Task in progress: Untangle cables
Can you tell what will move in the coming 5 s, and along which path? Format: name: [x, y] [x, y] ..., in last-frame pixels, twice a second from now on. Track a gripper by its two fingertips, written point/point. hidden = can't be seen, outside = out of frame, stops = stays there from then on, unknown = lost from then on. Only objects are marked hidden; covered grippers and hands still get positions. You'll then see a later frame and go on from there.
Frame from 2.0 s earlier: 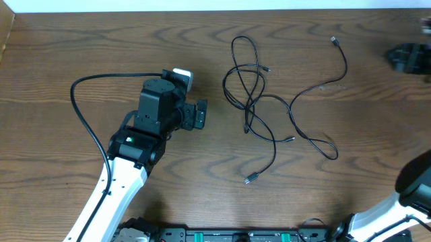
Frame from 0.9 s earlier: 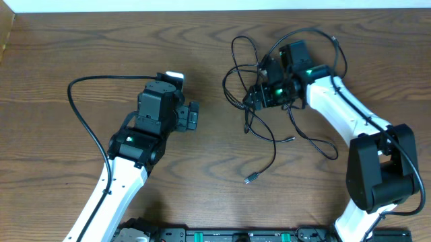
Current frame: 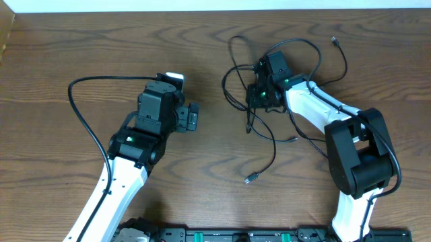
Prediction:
short black USB cable: [248, 108] [247, 89] [233, 55] [221, 34] [210, 32] [199, 21] [218, 16] [241, 20] [253, 23] [247, 23] [243, 27]
long black USB cable: [286, 100] [281, 92] [273, 77] [265, 68] [263, 67] [255, 61] [253, 59] [258, 58] [263, 57] [265, 59] [268, 62]
robot's left gripper: [158, 98]/[192, 105] [158, 98]/[192, 105] [158, 98]/[192, 105] [159, 98]/[193, 106] [168, 100]/[201, 109] [169, 100]/[202, 109] [169, 100]/[202, 109] [180, 95]/[211, 104] [203, 81]/[229, 98] [210, 74]/[231, 99] [226, 71]/[244, 96]
robot's right gripper: [249, 98]/[250, 98] [237, 69]/[237, 69] [223, 11]/[223, 11] [205, 6]/[205, 6] [205, 21]/[205, 21] [195, 1]/[195, 1] outside outside outside outside outside

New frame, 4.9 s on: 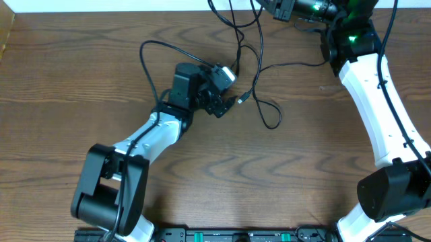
short black USB cable: [242, 27] [244, 27] [242, 28] [242, 30] [240, 30] [271, 27] [292, 34] [261, 53] [242, 49] [236, 52] [229, 54]
long black USB cable: [267, 62] [269, 63] [269, 63] [270, 65] [271, 66] [285, 74] [290, 89] [286, 99] [279, 95] [271, 88] [263, 81]
robot's left gripper: [217, 72]/[236, 96] [233, 67]/[251, 93] [231, 73]/[248, 96] [236, 73]/[246, 86] [238, 78]/[239, 79] [248, 87]/[249, 88] [249, 111]/[250, 112] [249, 120]/[250, 121] [239, 108]/[240, 109] [228, 88]/[228, 88] [230, 77]/[230, 77]
robot's right gripper: outside outside outside outside outside outside [309, 6]/[309, 6] [270, 32]/[297, 31] [272, 55]/[301, 49] [270, 87]/[288, 67] [247, 101]/[260, 80]

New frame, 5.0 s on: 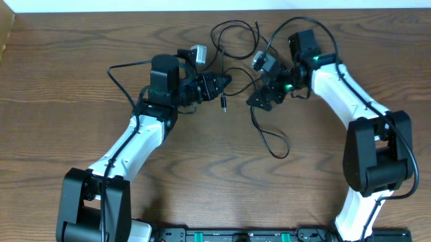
short black USB cable: [229, 54] [229, 55] [233, 60] [237, 65] [236, 65] [236, 65] [229, 69] [228, 71] [228, 71] [228, 71] [210, 69]
long black USB cable: [263, 81] [264, 81] [271, 84] [278, 88] [278, 87] [278, 86] [271, 87] [266, 87] [266, 88] [265, 89] [276, 89]
robot's left gripper: [230, 77]/[230, 77] [230, 76]/[231, 76] [214, 70]/[225, 65] [211, 73]/[225, 70] [213, 84]/[236, 92] [218, 89]/[241, 86] [222, 91]/[244, 83] [220, 90]/[235, 84] [226, 88]/[240, 83] [238, 83]/[238, 83] [186, 78]/[187, 78]
robot's right gripper: [247, 101]/[260, 80] [246, 98]/[246, 98] [273, 93]/[273, 93] [288, 95]/[288, 95] [288, 91]/[288, 91] [286, 92]/[286, 92] [272, 98]/[272, 98] [267, 97]/[267, 97] [267, 94]/[267, 94] [267, 96]/[267, 96] [301, 94]/[301, 94]

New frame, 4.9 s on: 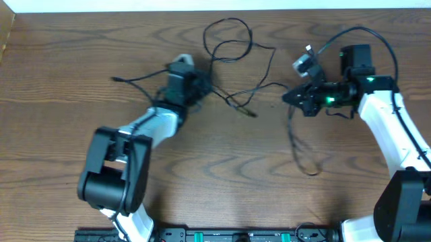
short black USB cable: [218, 66] [175, 81] [143, 93] [120, 97] [118, 96] [134, 87] [147, 80] [147, 80] [154, 78] [160, 76] [160, 76]
long black USB cable: [271, 90] [293, 86] [319, 82] [344, 72] [352, 69] [381, 69] [401, 71] [386, 81] [388, 82] [389, 82] [396, 84]
robot's left gripper: [204, 77]/[204, 76] [132, 96]/[132, 95] [105, 111]/[105, 110] [77, 128]/[78, 127] [87, 123]/[88, 122] [126, 109]/[126, 108] [127, 111]/[127, 110] [127, 112]/[128, 112] [130, 112]/[131, 111] [148, 109]/[149, 108] [149, 109]/[150, 109]
robot's right gripper: [288, 97]/[288, 97] [355, 84]/[355, 84] [389, 77]/[389, 77] [421, 83]/[421, 83] [408, 71]/[408, 71] outside outside outside [374, 62]/[407, 68] [295, 59]/[322, 55] [295, 66]/[322, 65]

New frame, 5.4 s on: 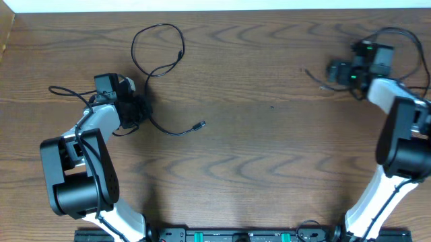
short black USB cable: [160, 76] [161, 76] [170, 74] [211, 81] [260, 93] [268, 96] [268, 96] [268, 96] [268, 96] [268, 97] [267, 102]
long black USB cable: [401, 86] [410, 100] [414, 108] stops
robot's left gripper: [149, 109]/[150, 109] [150, 110]/[151, 109] [164, 106]/[165, 106] [207, 104]/[208, 104] [257, 123]/[259, 124] [231, 113]/[247, 116] [207, 103]/[225, 104] [205, 103]/[223, 104] stops
robot's right gripper: [336, 69]/[364, 74] [407, 83]/outside [410, 69]/outside [329, 64]/[355, 62] [287, 70]/[313, 61] [281, 86]/[301, 65] [274, 94]/[286, 66] [266, 105]/[274, 79] [266, 109]/[273, 85] [266, 107]/[271, 88] [268, 100]/[268, 100]

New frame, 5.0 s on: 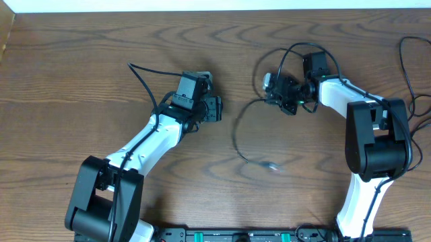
short black USB cable: [267, 102] [306, 82] [345, 66] [372, 62] [380, 63] stops
robot's left gripper: [204, 105]/[222, 105] [203, 105]/[221, 106] [203, 106]/[221, 107] [203, 106]/[221, 107] [203, 106]/[221, 107] [199, 106]/[225, 107] [189, 92]/[218, 95] [172, 85]/[204, 89] stops
robot's right gripper: [268, 100]/[268, 100] [305, 77]/[305, 77] [363, 76]/[363, 76] [401, 82]/[401, 82] [404, 89]/[405, 89] [389, 74]/[411, 89] [362, 60]/[396, 67] [321, 81]/[357, 81] [315, 84]/[350, 82] stops

